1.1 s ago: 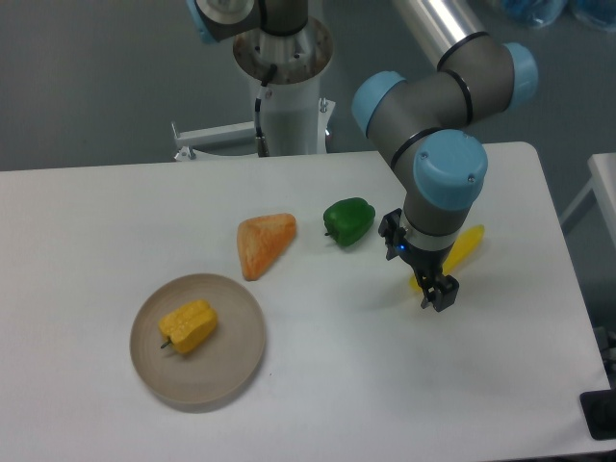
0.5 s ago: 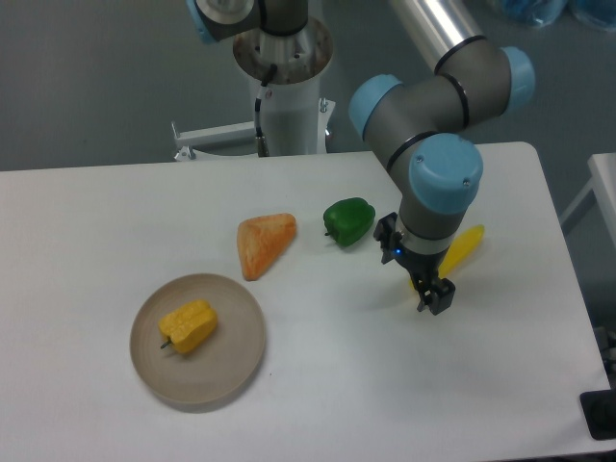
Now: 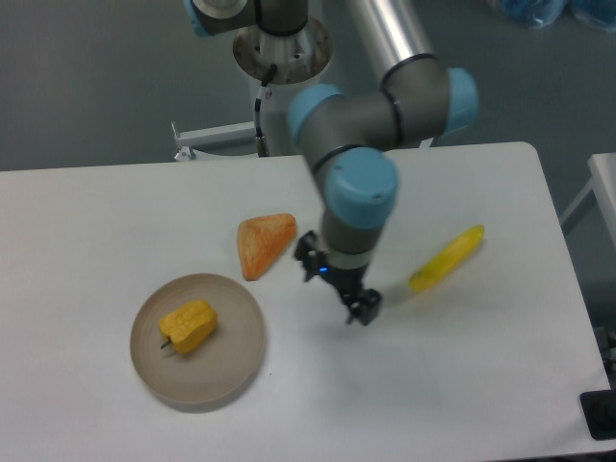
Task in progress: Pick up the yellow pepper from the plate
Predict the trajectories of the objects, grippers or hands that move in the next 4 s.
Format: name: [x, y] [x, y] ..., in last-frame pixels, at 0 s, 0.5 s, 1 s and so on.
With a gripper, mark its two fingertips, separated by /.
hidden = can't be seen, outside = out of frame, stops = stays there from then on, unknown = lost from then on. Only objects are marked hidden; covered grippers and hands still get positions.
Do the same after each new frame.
yellow bell pepper: [189, 326] [189, 326] [189, 326] [189, 327] [190, 327] [214, 317] [298, 282] [374, 265] [397, 263]
gripper: [359, 318]/[320, 279] [276, 318]/[234, 286] [229, 333]/[190, 301] [213, 335]/[177, 302] [204, 343]/[181, 323] [207, 328]/[200, 322] [304, 282]/[300, 279] [386, 268]/[383, 265] [408, 267]/[404, 263]

